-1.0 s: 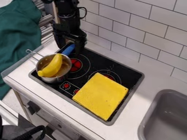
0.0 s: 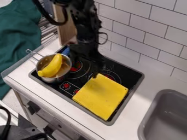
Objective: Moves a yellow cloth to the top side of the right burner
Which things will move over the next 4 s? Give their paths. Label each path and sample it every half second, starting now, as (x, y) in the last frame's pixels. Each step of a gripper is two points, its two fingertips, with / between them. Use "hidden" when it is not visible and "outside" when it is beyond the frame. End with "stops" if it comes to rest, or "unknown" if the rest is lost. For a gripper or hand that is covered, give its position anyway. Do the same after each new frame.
yellow cloth: (101, 96) (101, 96) (101, 96) (104, 94) (114, 85) (124, 75) (126, 73) (125, 66) (128, 62)
black robot gripper: (74, 67)/(95, 77) (85, 82)/(105, 90) (88, 90)/(108, 98) (92, 89)/(111, 97) (102, 81)/(122, 88) (112, 71)/(131, 77) (114, 68)/(132, 75) (114, 56)/(134, 63) (117, 51)/(137, 59)

